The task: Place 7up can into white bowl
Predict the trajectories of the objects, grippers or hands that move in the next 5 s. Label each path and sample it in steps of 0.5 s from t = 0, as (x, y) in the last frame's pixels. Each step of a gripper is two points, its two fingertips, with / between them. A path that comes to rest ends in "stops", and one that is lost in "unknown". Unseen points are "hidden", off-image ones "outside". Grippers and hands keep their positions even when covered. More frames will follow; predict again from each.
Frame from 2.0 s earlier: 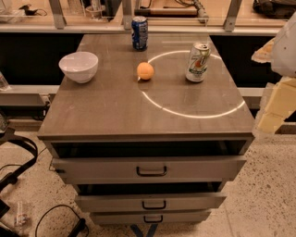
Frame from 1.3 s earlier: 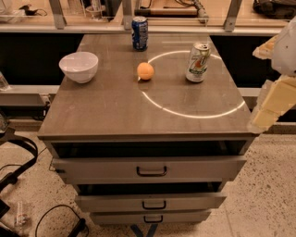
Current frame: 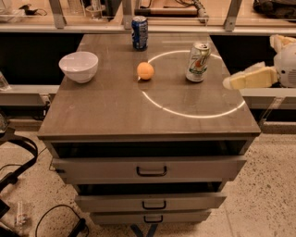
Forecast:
7up can: (198, 62) (198, 62) (198, 62) (198, 62) (198, 62) (198, 62) (198, 62) (197, 62) (192, 62) (191, 63) (181, 52)
robot gripper: (225, 83)/(272, 38) (224, 76)/(276, 34) (210, 69)/(256, 35) (197, 63)/(239, 36) (191, 63)/(233, 37) (187, 63)/(228, 36) (182, 65)/(222, 39) (178, 65)/(211, 44) (181, 59)/(196, 48) (180, 59)/(194, 48) (171, 48)/(184, 38)

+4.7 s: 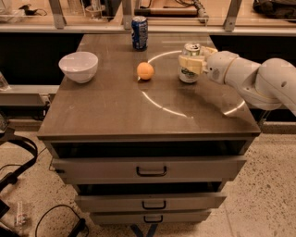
7up can: (190, 63) (177, 47) (164, 31) (135, 31) (106, 30) (80, 33) (71, 42) (69, 48) (75, 48) (80, 49) (81, 51)
robot gripper: (180, 59)/(193, 48) (166, 43)/(180, 32) (152, 26)/(166, 16) (122, 25)/(137, 15) (92, 23)/(107, 14) (66, 27)/(81, 17) (56, 38)/(71, 27) (54, 45)/(68, 33) (60, 45)/(75, 34) (66, 45)/(81, 35) (67, 47)/(82, 37)

